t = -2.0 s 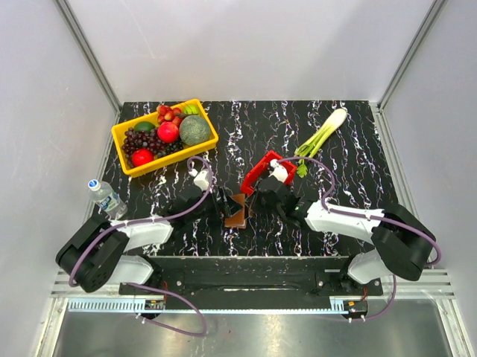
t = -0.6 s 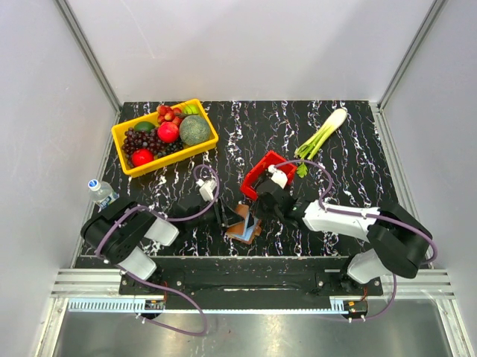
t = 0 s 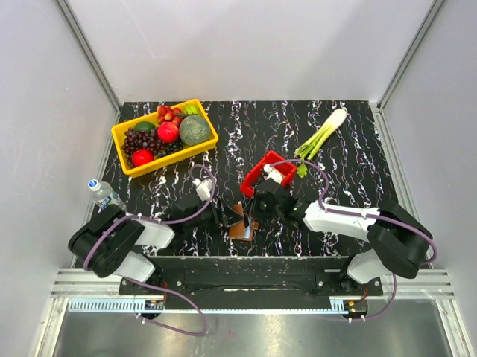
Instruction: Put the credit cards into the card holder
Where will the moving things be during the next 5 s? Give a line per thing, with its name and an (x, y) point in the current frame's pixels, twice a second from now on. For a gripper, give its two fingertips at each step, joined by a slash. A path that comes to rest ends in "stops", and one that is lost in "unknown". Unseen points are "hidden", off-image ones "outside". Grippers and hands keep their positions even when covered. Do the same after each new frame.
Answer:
brown leather card holder: (241, 223) (232, 221) (226, 223) (219, 225) (215, 223) (210, 224) (205, 225) (215, 218) (220, 216) (226, 218) (229, 219)
black credit card: (247, 219) (241, 219) (233, 219) (225, 218) hidden hidden hidden (224, 214) (227, 213) (232, 217) (234, 218)
left gripper: (243, 218)/(235, 211) (240, 215)/(231, 208) (233, 214)/(225, 214) (225, 213)/(217, 219) (218, 215)/(210, 211) (214, 215)/(206, 212) (211, 215)/(203, 213) (220, 207)/(211, 211) (223, 204)/(215, 209) (228, 211)/(219, 210) (230, 213)/(222, 210)
right gripper: (247, 211)/(250, 216) (240, 211)/(244, 215) (232, 209)/(236, 213) (224, 208)/(229, 211) (220, 210)/(224, 214) (215, 212)/(220, 215) (212, 214)/(216, 216) (222, 206)/(226, 210) (225, 204)/(229, 208) (230, 208)/(234, 212) (231, 209)/(235, 213)

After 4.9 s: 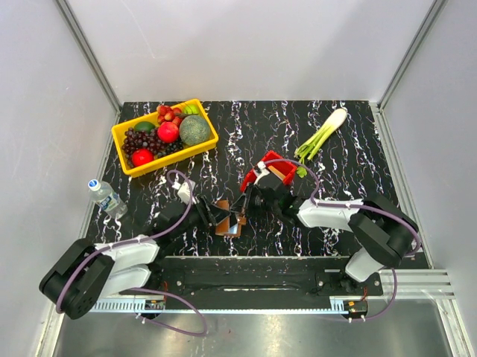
brown leather card holder: (228, 219) (235, 218) (243, 222) (243, 220) (242, 219) (242, 219) (236, 221) (233, 223) (226, 226) (220, 229) (221, 228)
black credit card: (233, 218) (239, 217) (243, 218) (243, 217) (243, 215) (242, 216) (236, 216) (231, 219) (228, 221) (227, 223) (235, 221)
left gripper: (230, 213)/(221, 210) (235, 211)/(227, 209) (241, 212)/(232, 209) (240, 212)/(232, 209) (239, 211)/(231, 208) (238, 212)/(230, 209) (233, 211)/(225, 210) (225, 208)/(219, 213) (217, 213)/(213, 217) (209, 218)/(206, 222) (209, 218)/(206, 222)
right gripper: (230, 209)/(235, 213) (236, 208)/(241, 212) (241, 210)/(246, 213) (241, 208)/(245, 212) (240, 207)/(245, 210) (238, 207)/(242, 210) (232, 207)/(237, 210) (228, 209)/(233, 213) (227, 211)/(231, 214) (228, 213)/(232, 216) (234, 211)/(238, 214)

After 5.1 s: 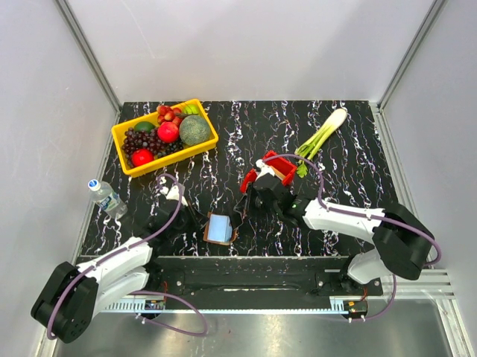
black credit card: (236, 220) (236, 217) (238, 214) (238, 209) (240, 207) (239, 206) (235, 209) (232, 213) (232, 213) (233, 222) (223, 215)
right gripper: (234, 209)/(238, 213) (235, 206)/(239, 210) (236, 204)/(240, 208) (238, 201)/(242, 205) (241, 201)/(245, 204) (240, 199)/(244, 203) (236, 203)/(240, 206) (233, 207)/(237, 210) (233, 208)/(238, 211) (232, 214)/(236, 217) (223, 206)/(227, 209)

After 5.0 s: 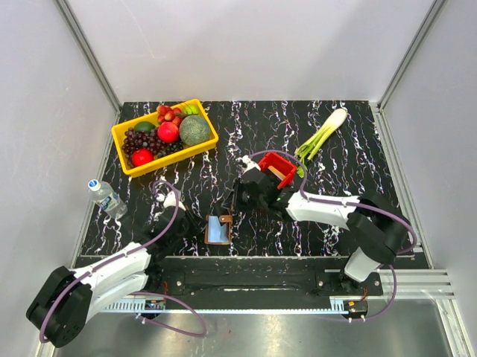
black credit card: (222, 215) (229, 212) (230, 213) (231, 216) (235, 222) (232, 227) (233, 229) (230, 230) (230, 226) (230, 223) (231, 221)
right gripper: (222, 206)/(227, 209) (228, 203)/(232, 207) (229, 204)/(234, 208) (230, 206)/(235, 210) (234, 213)/(238, 216) (232, 219)/(237, 222) (233, 222)/(238, 225) (229, 223)/(233, 225) (230, 219)/(234, 222) (231, 215)/(235, 218) (232, 214)/(236, 217)

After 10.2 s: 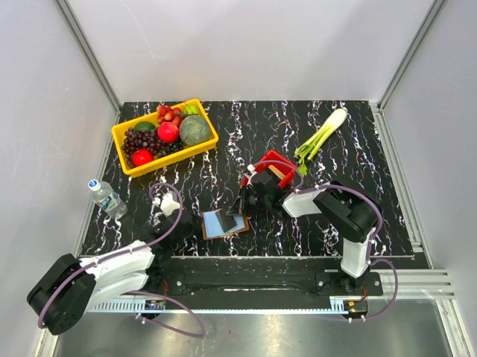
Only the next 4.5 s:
brown leather card holder: (225, 223) (226, 222) (226, 223) (226, 225) (225, 225) (223, 229) stops
black credit card: (226, 220) (225, 220) (223, 222) (222, 223) (219, 224) (215, 227) (211, 230) stops
right gripper: (227, 213)/(231, 215) (226, 214)/(231, 217) (224, 216)/(230, 219) (225, 217)/(230, 221) (224, 219)/(229, 222) (222, 224)/(230, 224) (221, 228)/(230, 226) (221, 224)/(232, 223) (234, 198)/(244, 201) (261, 165)/(268, 170)

